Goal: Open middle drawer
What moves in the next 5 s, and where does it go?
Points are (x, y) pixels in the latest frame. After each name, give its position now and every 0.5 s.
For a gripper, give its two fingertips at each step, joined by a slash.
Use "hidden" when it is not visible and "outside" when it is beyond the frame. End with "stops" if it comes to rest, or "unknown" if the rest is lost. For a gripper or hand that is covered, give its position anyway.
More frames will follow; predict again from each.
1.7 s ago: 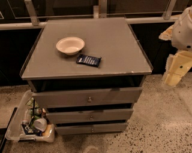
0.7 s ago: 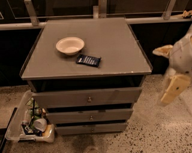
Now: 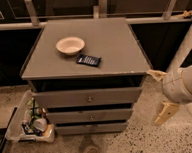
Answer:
robot gripper: (147, 72)/(155, 125) (137, 82)/(142, 129) (133, 89)/(134, 131) (132, 92)/(130, 131) (131, 91)/(128, 129) (128, 95)/(125, 132) (126, 100)/(123, 136) (125, 103)/(122, 138) (125, 104)/(122, 139) (121, 107)/(120, 141) (117, 108)/(119, 141)

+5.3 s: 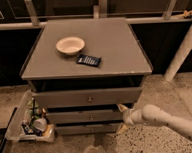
gray wooden drawer with knob: (90, 115) (90, 115) (90, 115) (90, 115) (90, 116) (90, 117) (90, 118) (90, 118) (90, 118) (90, 119) (89, 121)
robot gripper: (117, 104)/(117, 134) (116, 104)/(115, 133) (114, 104)/(113, 131) (113, 104)/(112, 129) (111, 107)/(111, 124) (111, 110)/(110, 120) (110, 112)/(110, 120) (110, 112)/(110, 120) (110, 113)/(110, 124) (110, 114)/(111, 127) (111, 117)/(111, 126)

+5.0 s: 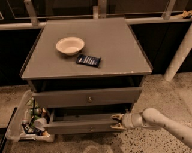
gray wooden drawer with knob: (89, 121) (89, 121) (89, 122) (89, 122) (89, 122) (89, 123) (89, 124) (89, 125) stops
robot gripper: (111, 117)/(111, 126) (111, 118)/(111, 127) (111, 119)/(111, 128) (111, 118)/(111, 129) (111, 117)/(112, 133) (113, 120)/(113, 140) (112, 125)/(113, 136) (113, 128)/(114, 135) (113, 130)/(114, 136) (113, 131)/(114, 137) (113, 129)/(116, 143)

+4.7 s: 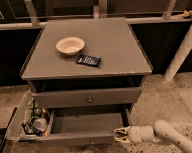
robot gripper: (113, 132)/(114, 137) (114, 127)/(117, 145) (115, 122)/(120, 152) (116, 119)/(120, 152) (114, 124)/(116, 149) (113, 130)/(113, 142) (113, 133)/(114, 140) (114, 135)/(115, 141) stops

